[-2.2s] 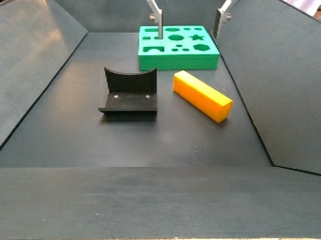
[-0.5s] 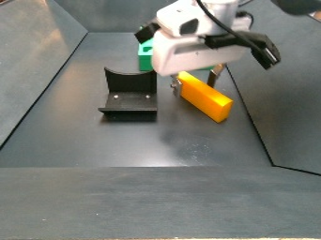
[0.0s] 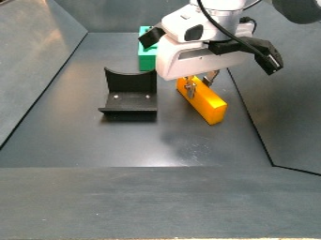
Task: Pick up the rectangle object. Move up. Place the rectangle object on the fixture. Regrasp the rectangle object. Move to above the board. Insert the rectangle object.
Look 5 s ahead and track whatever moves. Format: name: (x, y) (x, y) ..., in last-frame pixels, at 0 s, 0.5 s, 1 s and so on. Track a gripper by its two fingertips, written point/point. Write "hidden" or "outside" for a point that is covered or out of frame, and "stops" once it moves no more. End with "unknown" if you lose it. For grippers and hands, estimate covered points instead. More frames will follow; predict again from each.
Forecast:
yellow rectangular block: (201, 98) (204, 98) (205, 96) (209, 76) (214, 56) (214, 40) (200, 36) (175, 40) (155, 41) (136, 34) (128, 28)
gripper: (189, 97)/(202, 93) (192, 97)/(205, 93) (193, 95)/(206, 91) (195, 80)/(209, 77) (197, 61)/(212, 58) (202, 35)/(218, 33) (186, 34)/(204, 34) (165, 38)/(183, 39) (148, 40)/(166, 41) (126, 26)/(145, 28) (117, 23)/(137, 24)

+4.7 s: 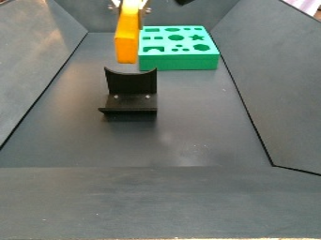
yellow rectangular block: (128, 30) (128, 28) (129, 32) (131, 62) (129, 72) stops
gripper: (119, 24)/(139, 26) (119, 21)/(138, 22) (119, 26)/(138, 27) (121, 61)/(138, 60) (120, 72)/(136, 72) (113, 72)/(143, 71) (105, 52)/(144, 52) (101, 24)/(144, 23) outside outside outside

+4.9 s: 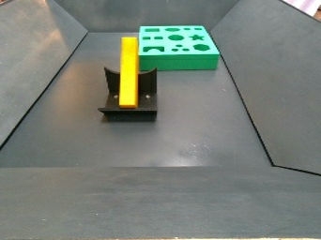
yellow rectangular block: (129, 72) (129, 72) (129, 72) (129, 72) (129, 72) (129, 72) (129, 72) (127, 67) (118, 45) (106, 14) (96, 0)
gripper: outside outside outside outside outside (108, 18)/(148, 15) (111, 48)/(148, 45) (123, 60)/(138, 59) (111, 32)/(129, 31) (99, 1)/outside outside

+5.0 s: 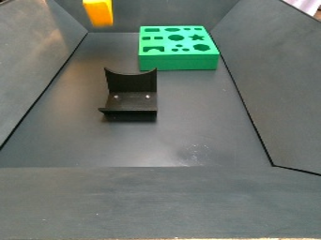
yellow rectangular block: (96, 0) hidden hidden hidden hidden (170, 0) (167, 0) (164, 0) (163, 0) (163, 0) (160, 0)

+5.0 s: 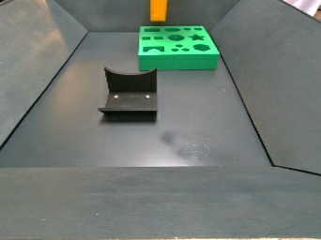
yellow rectangular block: (160, 0) (155, 0) (149, 0) (150, 0) (150, 0) (152, 1) (153, 3) (154, 4) (155, 4) (153, 3) (151, 2)

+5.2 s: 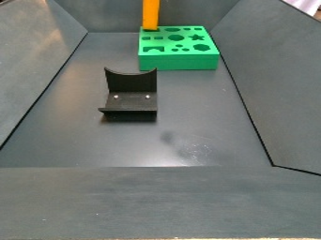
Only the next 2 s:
yellow rectangular block: (151, 2) (152, 3) (152, 4) (155, 9) (155, 12)
gripper: outside outside outside outside (157, 1)/(157, 4)

